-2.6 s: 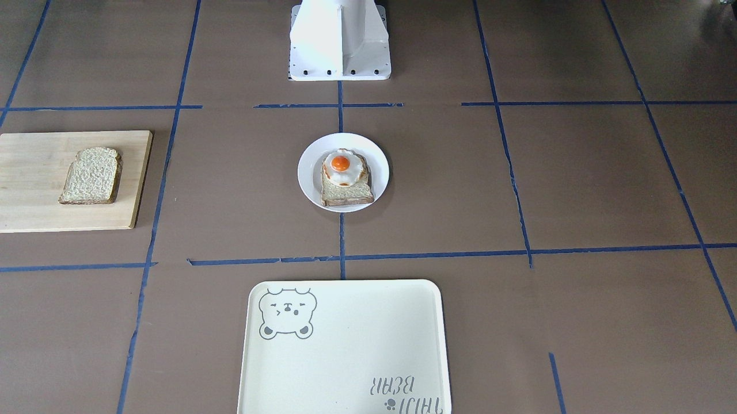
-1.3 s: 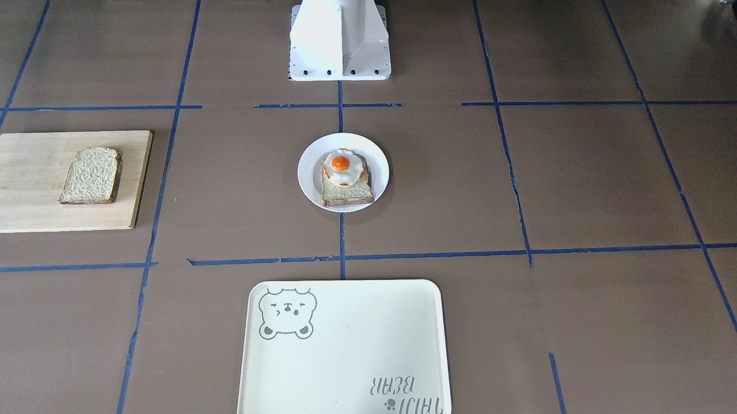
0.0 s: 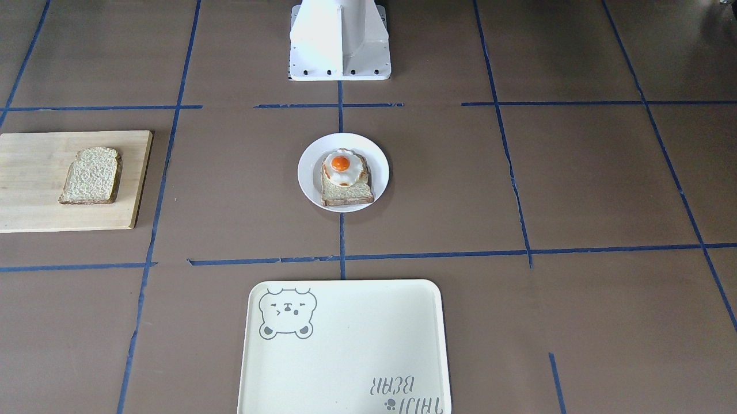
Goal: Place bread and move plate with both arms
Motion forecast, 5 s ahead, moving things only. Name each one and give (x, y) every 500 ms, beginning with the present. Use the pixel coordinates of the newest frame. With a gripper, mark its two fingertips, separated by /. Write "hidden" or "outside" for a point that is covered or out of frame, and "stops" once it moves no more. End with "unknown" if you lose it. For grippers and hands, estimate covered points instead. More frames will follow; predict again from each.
plain bread slice: (91, 176) (91, 176) (91, 176) (91, 176) (91, 176) (91, 176) (92, 176) (99, 174) (117, 168) (180, 172) (255, 169)
robot's right gripper: outside outside (56, 163)/(16, 168) (63, 170)/(30, 171) (75, 177)/(46, 178) (83, 178)/(56, 179) (80, 178)/(67, 179) (75, 175)/(74, 175) (93, 163)/(92, 164) (152, 169)/(151, 170) (252, 163)/(251, 163)

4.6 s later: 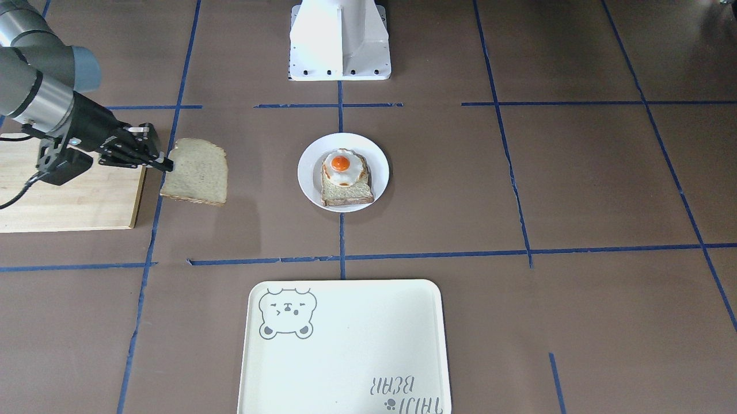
plain bread slice: (196, 173) (273, 169) (332, 166) (338, 166) (345, 167) stops
robot's right gripper: (172, 168)/(171, 169) (270, 161)/(269, 161) (315, 164)/(314, 164) (324, 164)/(323, 164) (325, 166)/(324, 166) (323, 168)/(322, 168) (320, 173)/(319, 173) (320, 174)/(320, 175) (321, 176)/(320, 177) (326, 176)/(316, 180) (330, 167)/(298, 183)

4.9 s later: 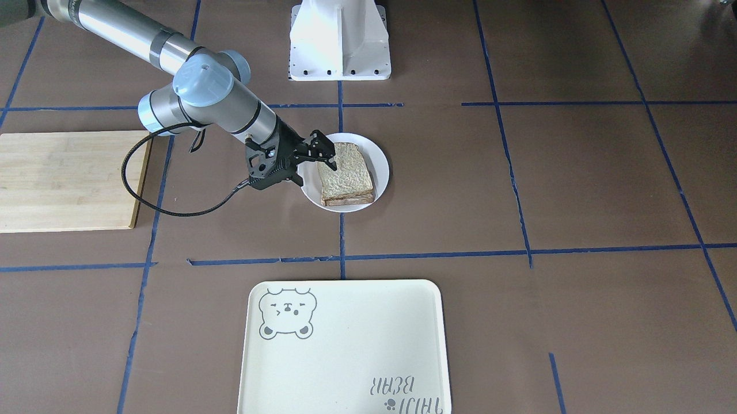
robot's left gripper: outside outside/(721, 89) (626, 120)/(593, 110) (484, 147)/(453, 139) (417, 158)/(392, 152) (398, 162)/(376, 156) (396, 167)/(378, 161) (388, 167)/(375, 163) (385, 168)/(376, 165) (377, 167)/(368, 164) (371, 166)/(366, 165)
robot's right gripper: (333, 169)/(303, 183) (272, 163)/(238, 177) (182, 160)/(145, 165) (143, 164)/(106, 165) (137, 164)/(100, 164) stops

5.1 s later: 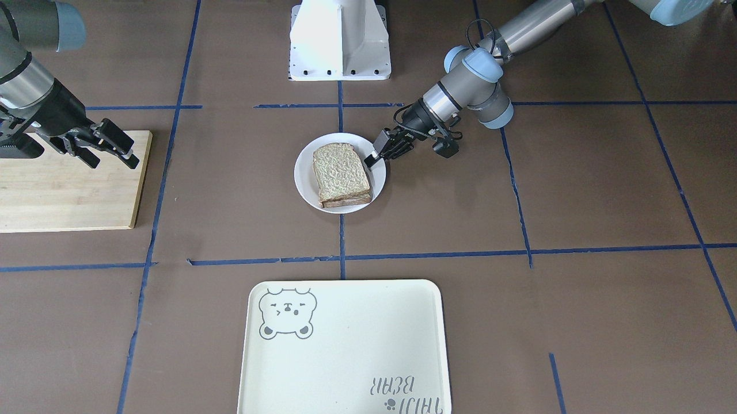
plain bread slice: (341, 173) (341, 189) (344, 226) (347, 270) (352, 323) (355, 356) stops
round white plate: (340, 174) (339, 188) (340, 222) (343, 264) (348, 316) (351, 349) stops
bread slice with egg topping: (343, 181) (343, 197) (347, 232) (351, 274) (356, 326) (360, 358) stops
robot's left gripper: (370, 166)/(366, 165) (366, 162)/(365, 162) (362, 181)/(362, 180) (370, 245)/(370, 245) (365, 302)/(364, 302) (373, 317)/(372, 318) (380, 315)/(372, 323) (411, 311)/(402, 319) (502, 275)/(487, 281) (649, 216)/(617, 218) outside
robot's right gripper: (135, 165)/(99, 165) (134, 165)/(98, 164) (127, 161)/(90, 160) (115, 152)/(79, 151) (110, 146)/(74, 144) (109, 145)/(73, 143) (108, 145)/(72, 143) (107, 145)/(72, 143) (84, 147)/(47, 144) (3, 144)/outside outside

